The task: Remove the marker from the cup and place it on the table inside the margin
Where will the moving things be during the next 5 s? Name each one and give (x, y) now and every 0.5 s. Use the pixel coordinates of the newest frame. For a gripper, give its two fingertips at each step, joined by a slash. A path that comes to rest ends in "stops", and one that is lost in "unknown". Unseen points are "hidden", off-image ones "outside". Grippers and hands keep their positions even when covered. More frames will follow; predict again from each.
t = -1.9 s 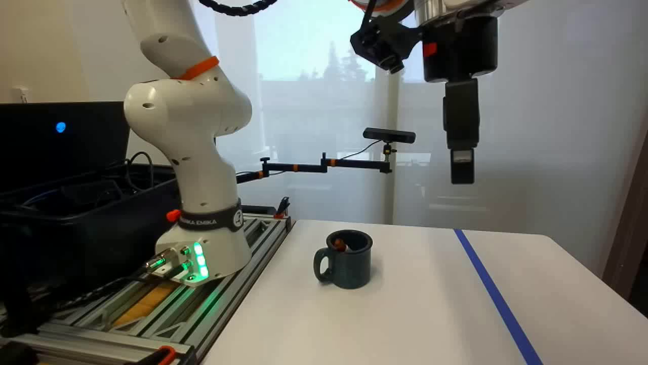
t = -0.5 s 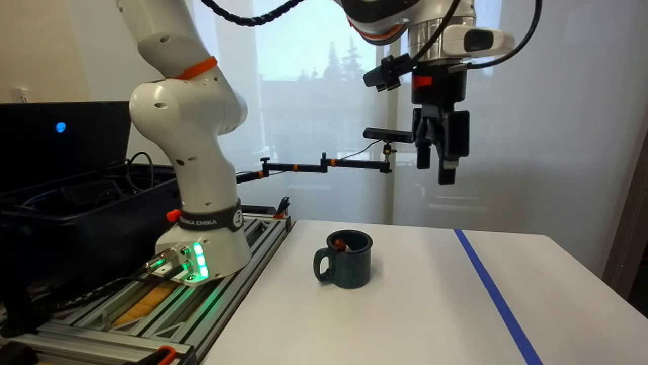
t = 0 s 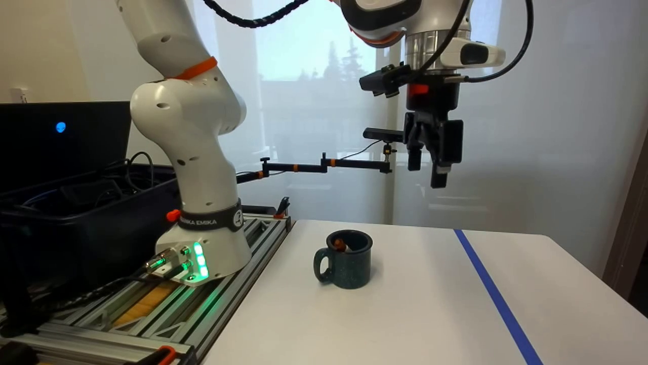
gripper: (438, 188)/(414, 172) (424, 190)/(393, 173) (380, 198)/(350, 176) (359, 215)/(331, 191) (354, 228)/(326, 204) (352, 231)/(324, 206) (355, 229)/(325, 208) (360, 232)/(329, 214) (351, 237)/(334, 227) (355, 245)/(336, 234) (355, 251)/(338, 242)

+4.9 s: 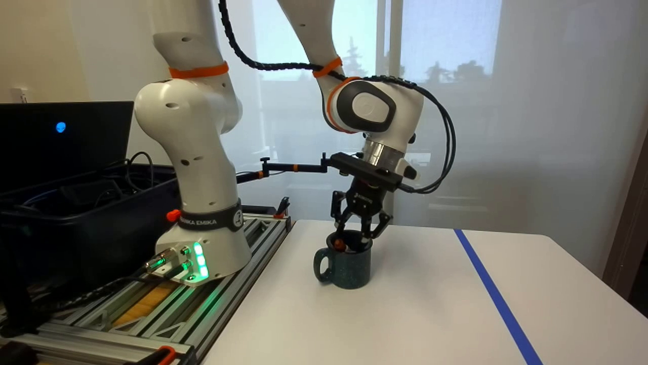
marker with red cap: (349, 253) (349, 253) (350, 252) (351, 250) (356, 227) (361, 203) (390, 205) (407, 235) (398, 267) (387, 281) (379, 287)
gripper: (356, 251)/(337, 240) (353, 251)/(340, 244) (351, 255)/(336, 246) (346, 253)/(340, 249) (348, 231)/(342, 228) (356, 205)/(349, 201) (388, 207)/(380, 204) (413, 239)/(404, 236) (396, 275)/(388, 270) (391, 298)/(382, 293) (401, 305)/(371, 289)

